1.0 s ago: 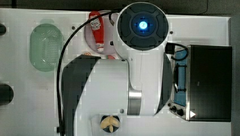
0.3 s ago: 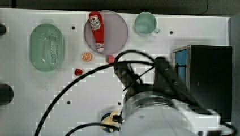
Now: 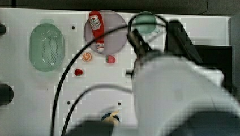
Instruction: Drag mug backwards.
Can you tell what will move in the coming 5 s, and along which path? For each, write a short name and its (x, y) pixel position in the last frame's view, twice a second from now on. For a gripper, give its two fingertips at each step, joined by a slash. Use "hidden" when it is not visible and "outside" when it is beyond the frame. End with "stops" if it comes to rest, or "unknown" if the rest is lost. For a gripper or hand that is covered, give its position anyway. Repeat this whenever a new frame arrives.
green mug: (146, 24) hidden (146, 24) hidden hidden (144, 25) (141, 29) (140, 37) (140, 54) (139, 71) (139, 79)
gripper: (154, 64)/(137, 36) (148, 47)/(138, 29) (151, 46)/(147, 29) (150, 39)/(149, 22) (142, 42)/(142, 27) (138, 46)/(138, 36) (141, 45)/(141, 40) (141, 53)/(142, 48) (139, 71)/(140, 66) (140, 86)/(141, 81) (140, 94)/(140, 89)

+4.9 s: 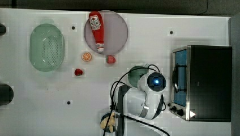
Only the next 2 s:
green mug: (139, 76) (140, 88) (140, 89) (140, 91) hidden
gripper: (141, 91)/(142, 86) (139, 102)/(139, 96) (138, 106)/(138, 97) (144, 97)/(141, 79) (152, 82)/(138, 58)

